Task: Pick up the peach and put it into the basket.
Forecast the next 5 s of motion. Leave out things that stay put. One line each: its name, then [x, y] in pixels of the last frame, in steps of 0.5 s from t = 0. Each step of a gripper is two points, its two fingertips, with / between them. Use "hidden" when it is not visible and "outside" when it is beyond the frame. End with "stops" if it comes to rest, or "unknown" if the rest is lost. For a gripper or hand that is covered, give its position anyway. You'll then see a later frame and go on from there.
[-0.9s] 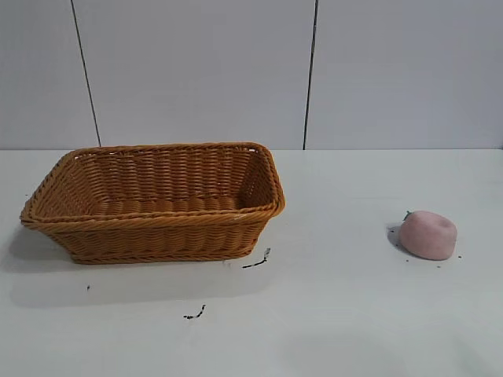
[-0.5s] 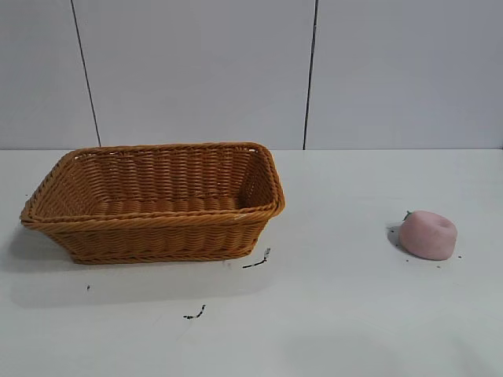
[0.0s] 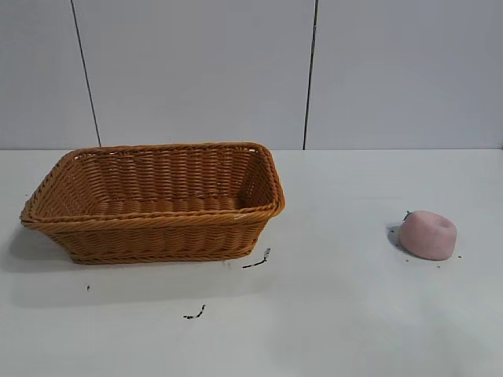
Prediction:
pink peach: [428, 235] [428, 235] [428, 235] [428, 235] [428, 235] [432, 234] [436, 205] [410, 120] [319, 56] [198, 132] [169, 188]
black robot gripper: outside [484, 115]/[501, 118] [425, 172]/[494, 175] [397, 223]/[471, 225] [393, 233]/[465, 235] [414, 233]/[453, 228] [426, 204]/[450, 193] [400, 118]/[425, 106] [310, 54]/[334, 39] [190, 131]/[209, 119] [156, 189]/[177, 177]

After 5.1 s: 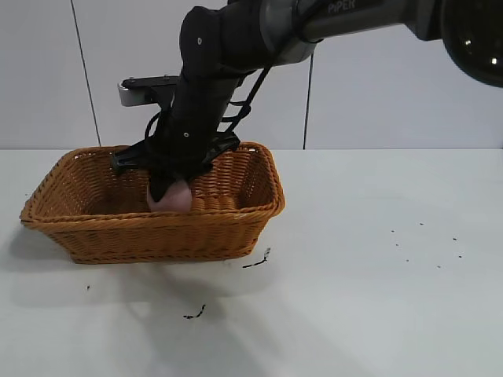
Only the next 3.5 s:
black robot gripper: [156, 201]/[178, 188] [122, 112]/[193, 106] [259, 90]/[320, 90] [315, 84]/[379, 86] [369, 79]/[436, 83] outside outside outside

